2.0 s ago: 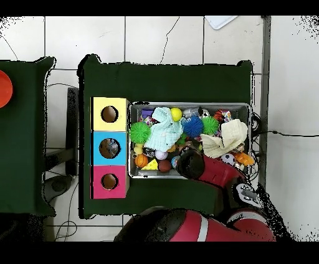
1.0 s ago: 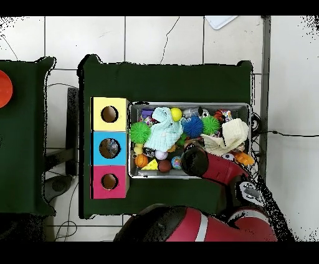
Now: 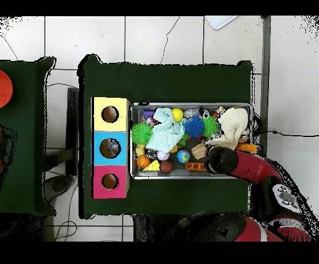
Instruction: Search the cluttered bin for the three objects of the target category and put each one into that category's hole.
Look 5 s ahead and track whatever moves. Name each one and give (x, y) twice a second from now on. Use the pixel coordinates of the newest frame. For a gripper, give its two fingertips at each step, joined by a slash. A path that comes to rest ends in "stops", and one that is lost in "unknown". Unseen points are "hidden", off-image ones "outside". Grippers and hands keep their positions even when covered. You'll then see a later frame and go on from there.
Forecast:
globe ball: (183, 156) (188, 151) (188, 151) (188, 151) (187, 151) stops
gripper: (215, 152)/(222, 158) (218, 151)/(225, 156) (218, 150)/(226, 155) (225, 145)/(233, 151) (231, 139)/(239, 146) (237, 135)/(246, 143) (235, 133)/(243, 141) (215, 131)/(223, 138) (198, 131)/(206, 137) (199, 134)/(207, 140) (202, 143)/(210, 148)

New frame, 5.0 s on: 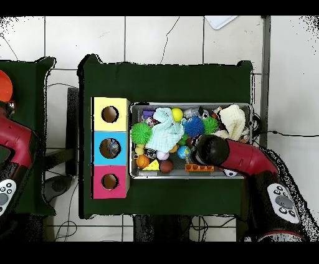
orange bowl: (1, 89) (1, 89) (1, 89) (1, 89) (1, 89) (1, 89) (1, 89) (0, 93) (0, 96) (1, 97) (4, 100)
gripper: (202, 142)/(210, 148) (202, 143)/(210, 149) (205, 139)/(213, 145) (209, 133)/(217, 139) (203, 130)/(210, 136) (187, 127)/(195, 133) (184, 133)/(192, 138) (191, 144)/(199, 149) (199, 144)/(207, 150) (201, 142)/(208, 148) (199, 145)/(207, 151)

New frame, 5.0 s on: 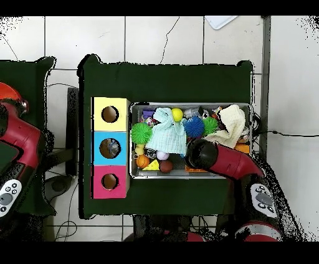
globe ball: (185, 152) (185, 152) (185, 152) (184, 153) (184, 153) (184, 153) (184, 153) (181, 155) (179, 157) stops
long orange brick: (199, 168) (199, 169) (198, 170) (197, 170) (197, 170) (197, 170) (197, 170) (198, 170) (203, 170) (204, 170) (206, 170)
orange bowl: (4, 101) (7, 103) (3, 113) (0, 120) hidden hidden hidden hidden hidden hidden hidden
gripper: (199, 146)/(206, 152) (198, 149)/(206, 155) (199, 151)/(203, 154) (199, 155)/(199, 155) (199, 155)/(199, 155) (197, 153)/(203, 158) (196, 152)/(203, 158) (191, 149)/(198, 154) (187, 148)/(194, 153) (190, 148)/(197, 153) (197, 147)/(204, 153)

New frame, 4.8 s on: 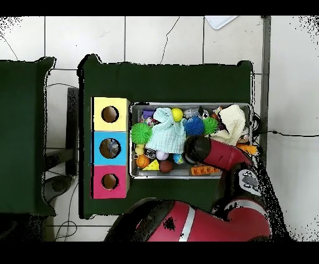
gripper: (196, 147)/(203, 152) (202, 151)/(206, 153) (205, 152)/(205, 152) (204, 152)/(204, 152) (202, 161)/(202, 161) (203, 165)/(203, 165) (206, 161)/(206, 161) (211, 148)/(215, 152) (204, 146)/(211, 152) (200, 145)/(206, 151) (196, 150)/(203, 156)

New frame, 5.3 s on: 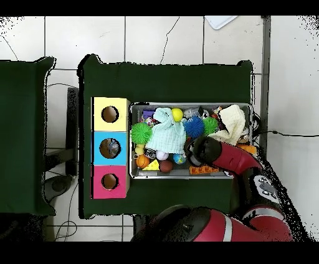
gripper: (196, 150)/(203, 156) (196, 150)/(203, 156) (199, 153)/(201, 155) (199, 154)/(201, 155) (199, 154)/(202, 156) (200, 156)/(202, 157) (202, 167)/(203, 168) (202, 181)/(202, 181) (202, 181)/(202, 181) (211, 147)/(216, 151) (217, 135)/(224, 140)

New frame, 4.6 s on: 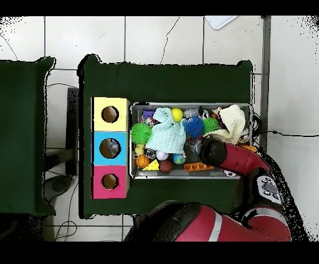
plastic-wrapped grey toy: (197, 148) (194, 152) (191, 155) (191, 155) (191, 155) (191, 155) (191, 155) (191, 155) hidden hidden hidden
gripper: (215, 138)/(222, 143) (216, 135)/(223, 140) (208, 143)/(215, 148) (197, 140)/(205, 145) (192, 135)/(199, 141) (187, 143)/(194, 148) (178, 154)/(185, 160) (182, 152)/(189, 157) (193, 147)/(200, 151) (202, 153)/(209, 157) (209, 157)/(216, 161)

